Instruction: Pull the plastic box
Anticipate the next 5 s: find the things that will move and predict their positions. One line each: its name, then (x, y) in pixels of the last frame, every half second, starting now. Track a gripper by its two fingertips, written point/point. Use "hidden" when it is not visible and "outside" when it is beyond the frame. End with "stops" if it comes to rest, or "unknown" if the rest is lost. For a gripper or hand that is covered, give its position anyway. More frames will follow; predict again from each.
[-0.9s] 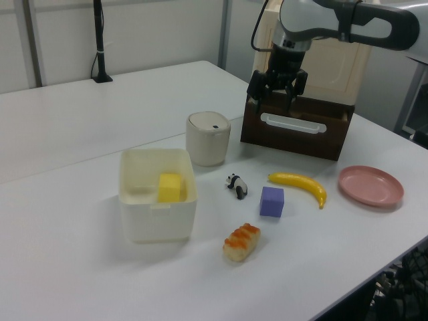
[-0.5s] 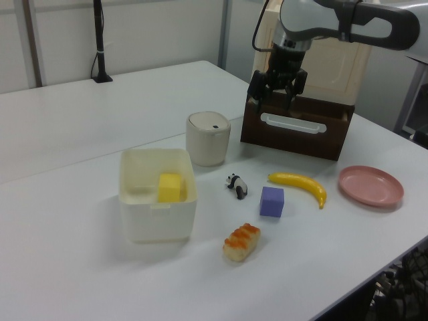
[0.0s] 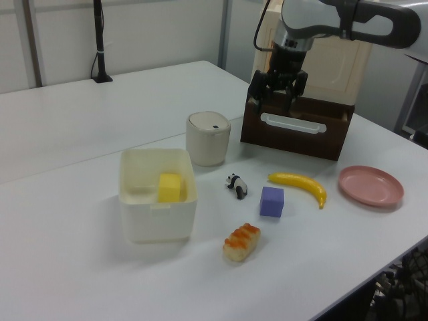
white plastic box: (158, 195) (158, 195) (158, 195) (158, 195) (158, 195) (158, 195) (158, 195) (158, 195) (158, 195) (158, 195) (173, 195)
yellow cube: (171, 189) (171, 189) (171, 189) (171, 189) (171, 189) (171, 189) (171, 189) (171, 189) (171, 189) (171, 189) (186, 190)
gripper: (284, 110)/(257, 113) (284, 111)/(257, 114) (284, 113)/(257, 115) (284, 113)/(256, 116) (283, 118)/(257, 121) (262, 122)/(248, 133) (218, 134)/(213, 151) (182, 164)/(181, 184) (179, 164)/(182, 186) (185, 172)/(189, 193) (201, 176)/(203, 197)

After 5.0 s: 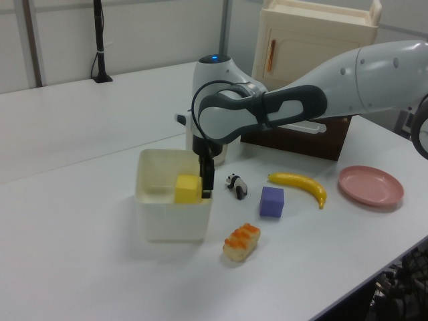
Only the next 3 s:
white plastic box: (174, 195) (186, 195) (194, 196) (201, 196) stops
yellow cube: (187, 190) (198, 191) (205, 191) (211, 191) stops
gripper: (203, 177)/(205, 197) (216, 175)/(217, 195) (225, 176)/(227, 196) (231, 167)/(230, 187) (255, 134)/(243, 152) (290, 113)/(264, 119) (296, 114)/(267, 117)

